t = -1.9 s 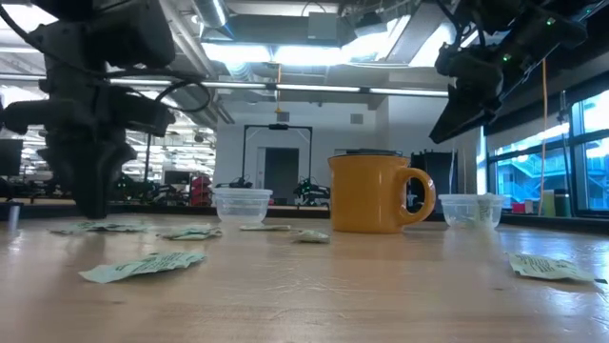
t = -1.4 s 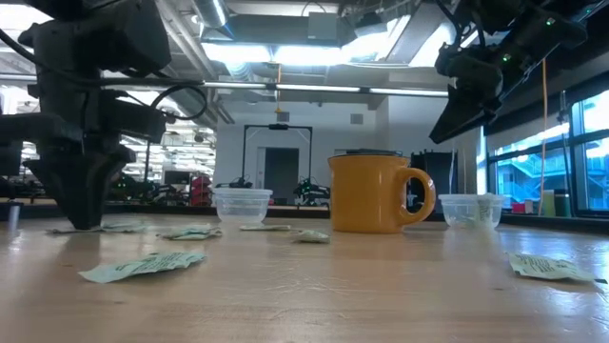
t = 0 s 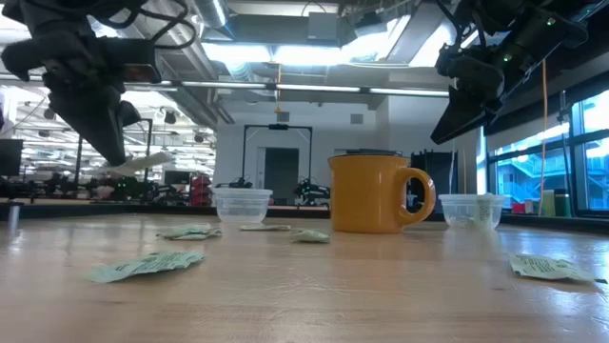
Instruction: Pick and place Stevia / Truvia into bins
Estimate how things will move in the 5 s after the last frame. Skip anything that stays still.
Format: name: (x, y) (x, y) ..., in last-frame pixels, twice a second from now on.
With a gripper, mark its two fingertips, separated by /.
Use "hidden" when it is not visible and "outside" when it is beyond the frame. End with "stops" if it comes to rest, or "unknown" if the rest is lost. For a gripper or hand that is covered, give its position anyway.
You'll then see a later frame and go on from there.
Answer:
pale green sweetener packet: (126, 169) (99, 215) (88, 226) (77, 228) (67, 229) (67, 229) (62, 229) (56, 231) (63, 229) stops
pale green sweetener packet: (147, 161) (129, 216) (131, 228) (123, 228) (116, 228) (115, 228) (112, 228) stops
robot's left gripper: (122, 165)/(122, 165) (109, 213)/(109, 213) (101, 226)/(100, 227) (102, 226)/(96, 226) (80, 227)/(69, 229) (81, 227)/(67, 229) (55, 231)/(42, 229) (79, 229)/(59, 228) (90, 218)/(71, 221) (82, 228)/(65, 232) (70, 231)/(60, 233)
robot's right gripper: (433, 140)/(436, 143) (433, 148)/(436, 150) (433, 157)/(436, 158) (433, 157)/(436, 158) (433, 157)/(436, 158) (433, 157)/(436, 158) (432, 156)/(435, 158) (431, 155)/(433, 156) stops

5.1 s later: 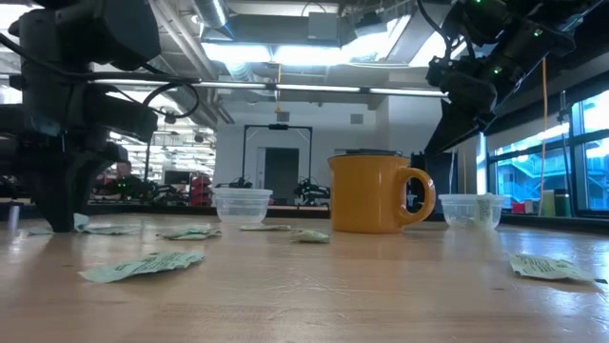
pale green sweetener packet: (59, 226) (40, 226) (29, 227) (17, 227) (17, 227) (17, 227) (16, 227) (110, 198) (205, 170) (234, 182) (241, 202)
pale green sweetener packet: (109, 230) (91, 230) (78, 230) (63, 230) stops
robot's left gripper: (66, 232)/(58, 233) (50, 229)/(36, 231) (30, 230)/(14, 231) (35, 218)/(21, 217) outside outside outside (52, 167)/(52, 167) (204, 168)/(204, 168) (241, 172)/(241, 172) (235, 193)/(235, 194)
robot's right gripper: (428, 153)/(430, 154) (428, 153)/(431, 155) (429, 154)/(431, 155) (429, 154)/(431, 155) (429, 154)/(431, 155) (429, 154)/(431, 154) (429, 154)/(431, 154) (429, 154)/(431, 154) (422, 149)/(425, 150) (417, 144)/(420, 146) (417, 145)/(420, 146)

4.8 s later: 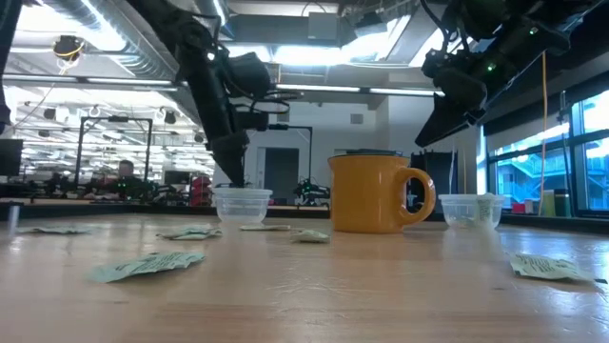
pale green sweetener packet: (241, 193) (241, 211) stops
pale green sweetener packet: (60, 230) (60, 230) (60, 230) (60, 230) (57, 230) (47, 230) (69, 222) (158, 199) (234, 181) (237, 194) (240, 206)
robot's left gripper: (241, 187)/(241, 187) (235, 182)/(236, 183) (189, 137)/(184, 135) (68, 184)/(63, 184) (41, 215)/(34, 216) (24, 232)/(20, 233) (47, 185)/(47, 185) (206, 151)/(206, 151) (233, 182)/(233, 182) (228, 192)/(228, 192) (247, 151)/(249, 150)
robot's right gripper: (417, 144)/(420, 146) (417, 145)/(420, 146) (420, 147)/(422, 148) (419, 166)/(422, 165) (418, 165)/(420, 164) (418, 165)/(420, 164) (418, 164)/(420, 164) (414, 161)/(416, 161) stops

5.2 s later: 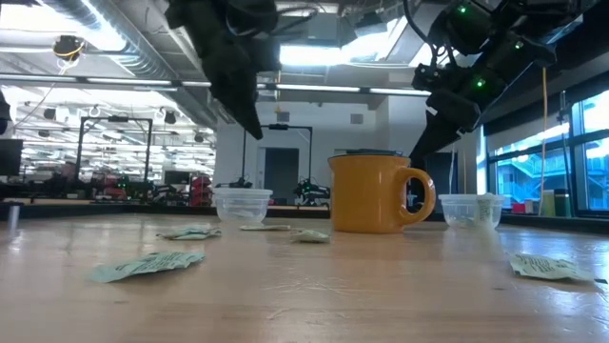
pale green sweetener packet: (265, 227) (265, 227) (266, 225) (269, 223) (255, 161) (248, 163) (243, 191) (243, 205) (242, 211) stops
robot's left gripper: (260, 137)/(259, 136) (282, 184)/(281, 183) (275, 225)/(274, 226) (274, 230)/(274, 230) (253, 163)/(253, 163) (247, 153)/(247, 153) (245, 188)/(245, 188) (247, 189)/(247, 190) (257, 128)/(257, 126) (213, 142)/(210, 141) (214, 183)/(212, 182)

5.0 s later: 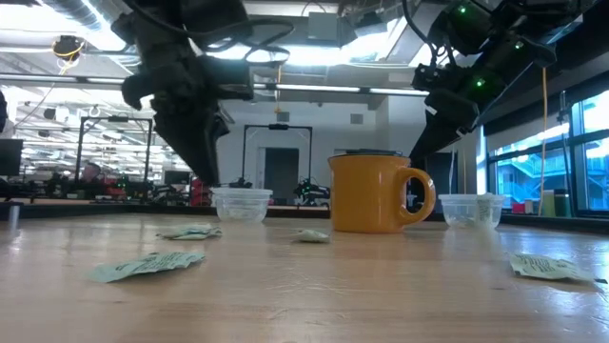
pale green sweetener packet: (187, 232) (186, 230) (185, 229) (188, 221) (196, 194) (233, 170) (242, 176) (243, 187) (241, 203) stops
robot's left gripper: (214, 183)/(212, 182) (202, 220)/(198, 220) (194, 232)/(190, 232) (191, 229)/(190, 229) (208, 179)/(208, 179) (238, 153)/(238, 153) (232, 165)/(232, 165) (235, 180)/(236, 180) (247, 168)/(249, 168) (255, 146)/(253, 144) (220, 195)/(215, 194)

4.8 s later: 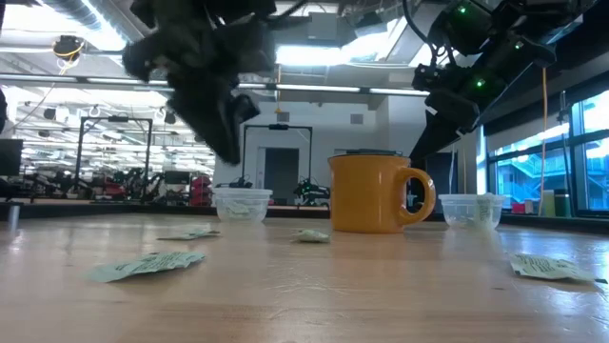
pale green sweetener packet: (189, 234) (189, 234) (189, 234) (189, 234) (190, 235) (193, 213) (214, 191) (239, 170) (243, 178) (243, 193) (243, 205)
robot's left gripper: (236, 161)/(231, 159) (204, 217)/(199, 217) (207, 217)/(197, 217) (205, 217)/(198, 217) (195, 241)/(188, 242) (195, 212)/(194, 212) (233, 157)/(233, 157) (238, 158)/(238, 158) (235, 188)/(236, 188) (239, 161)/(241, 161) (281, 139)/(280, 137)

